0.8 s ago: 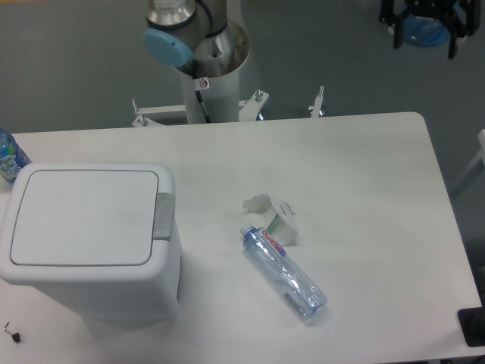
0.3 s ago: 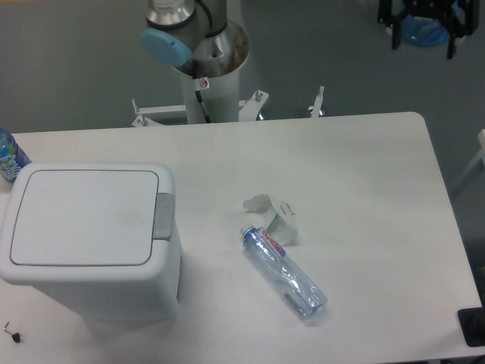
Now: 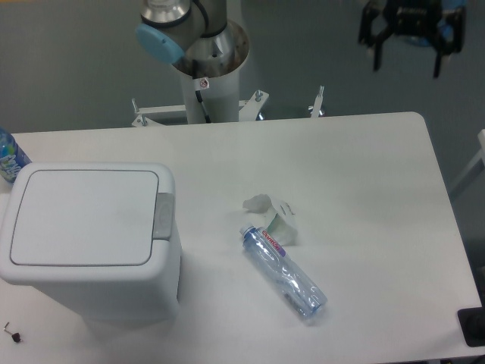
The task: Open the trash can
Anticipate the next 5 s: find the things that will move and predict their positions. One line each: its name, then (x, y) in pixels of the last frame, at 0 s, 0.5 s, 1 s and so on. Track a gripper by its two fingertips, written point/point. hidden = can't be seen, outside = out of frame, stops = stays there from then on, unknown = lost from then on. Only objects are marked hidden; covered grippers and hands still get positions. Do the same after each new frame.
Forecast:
white trash can lid: (85, 218) (85, 218) (85, 218) (85, 218) (85, 218) (85, 218) (85, 218) (85, 218) (85, 218) (55, 206) (20, 192)
gripper: (432, 68)/(375, 63) (385, 135)/(325, 133) (321, 186)/(264, 192) (279, 203)/(222, 209) (247, 208)/(190, 212) (230, 210)/(173, 212) (227, 210)/(170, 212) (227, 211)/(171, 213) (227, 212)/(171, 215) (227, 212)/(171, 215) (229, 209)/(171, 211)

